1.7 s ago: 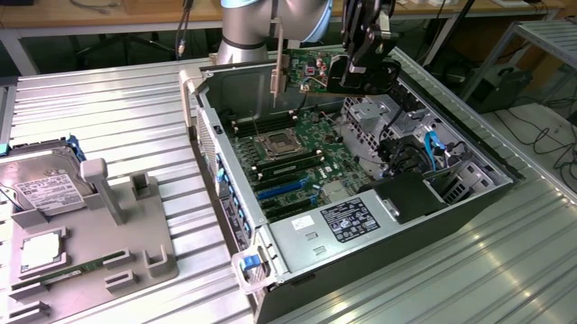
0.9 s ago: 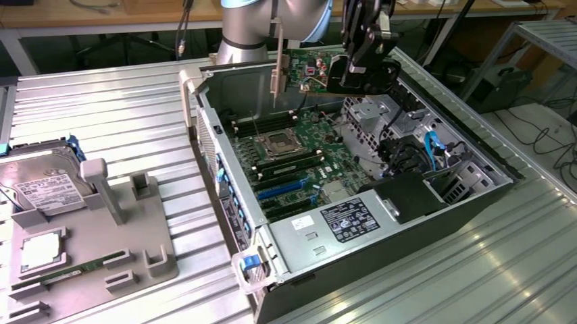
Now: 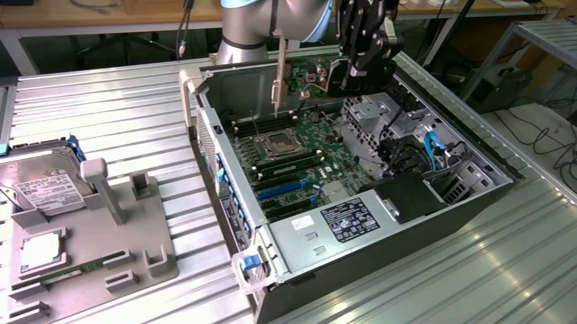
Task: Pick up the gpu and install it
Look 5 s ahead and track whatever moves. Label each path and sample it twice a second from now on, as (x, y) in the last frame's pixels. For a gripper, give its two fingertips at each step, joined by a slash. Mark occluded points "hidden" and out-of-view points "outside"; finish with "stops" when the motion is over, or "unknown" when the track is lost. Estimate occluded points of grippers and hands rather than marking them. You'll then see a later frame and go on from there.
green graphics card with black fan: (334, 76) (332, 79) (331, 85) (331, 89) (330, 91) (330, 94) (329, 96) (328, 99) (326, 102) (323, 106) (320, 110)
gripper: (344, 79)/(349, 87) (342, 83)/(348, 91) (341, 87)/(347, 95) (339, 91)/(345, 98) (338, 92)/(345, 99) (337, 93)/(344, 100) (336, 93)/(344, 100) (335, 95)/(343, 102) (333, 98)/(341, 105) (331, 105)/(338, 112) (330, 109)/(336, 117)

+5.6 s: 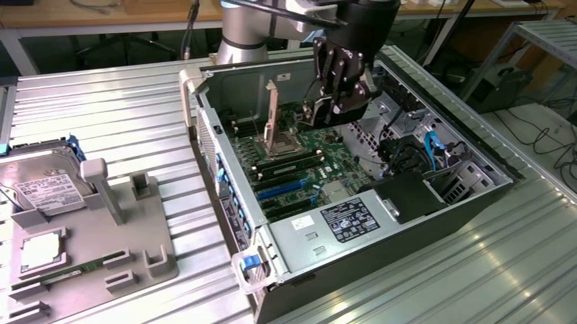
green graphics card with black fan: (316, 114) (312, 119) (308, 124) (304, 129) (301, 134) (298, 139) (295, 144) (293, 149) (291, 154) (289, 158) (288, 162)
gripper: (326, 113)/(332, 121) (323, 117)/(329, 124) (318, 122)/(323, 129) (313, 126)/(318, 134) (311, 130)/(316, 137) (307, 135)/(312, 142) (304, 140)/(309, 148) (302, 145)/(307, 153) (298, 150)/(303, 158) (297, 156)/(302, 163) (296, 160)/(300, 168)

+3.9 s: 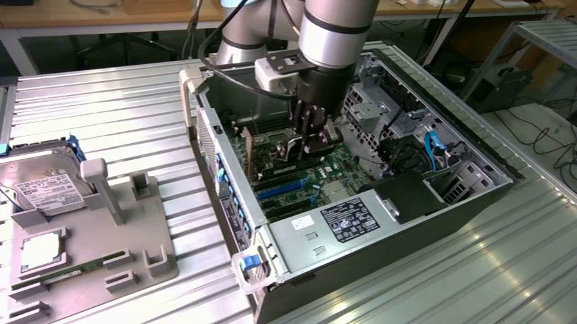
green graphics card with black fan: (291, 153) (290, 157) (288, 161) (286, 165) (285, 168) (284, 170) (283, 172) (283, 175) (282, 176) stops
gripper: (300, 149)/(304, 157) (297, 154)/(301, 161) (296, 159)/(301, 167) (294, 163)/(299, 170) (293, 166)/(297, 174) (291, 169)/(295, 177) (290, 171)/(294, 178) (288, 172)/(293, 179) stops

